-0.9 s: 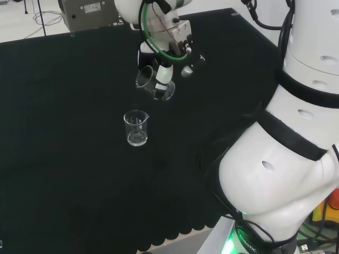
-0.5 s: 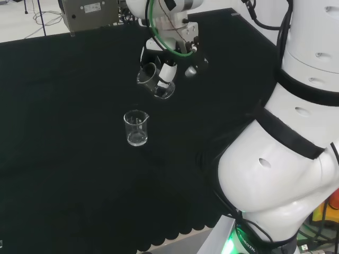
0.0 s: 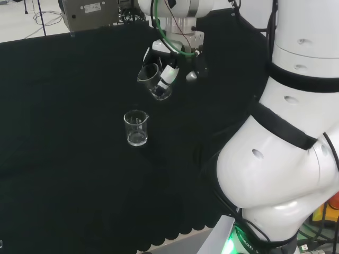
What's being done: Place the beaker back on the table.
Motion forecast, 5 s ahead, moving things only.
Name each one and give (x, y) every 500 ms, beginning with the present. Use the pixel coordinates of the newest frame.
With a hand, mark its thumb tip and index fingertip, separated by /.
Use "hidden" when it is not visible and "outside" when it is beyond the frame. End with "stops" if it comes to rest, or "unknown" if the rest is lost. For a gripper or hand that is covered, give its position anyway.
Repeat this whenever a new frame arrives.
clear glass beaker: (155, 81) (148, 83) (142, 84) (142, 85) (145, 85) (144, 87) (141, 90) (143, 89) (146, 88) stops
five-fingered robot hand: (157, 93)/(145, 75) (150, 94)/(140, 76) (144, 95)/(135, 77) (142, 96)/(135, 78) (142, 96)/(138, 77) (141, 98)/(138, 79) (138, 99)/(135, 81) (141, 99)/(136, 81) (145, 98)/(138, 80) (146, 98)/(138, 79) (144, 96)/(136, 76)

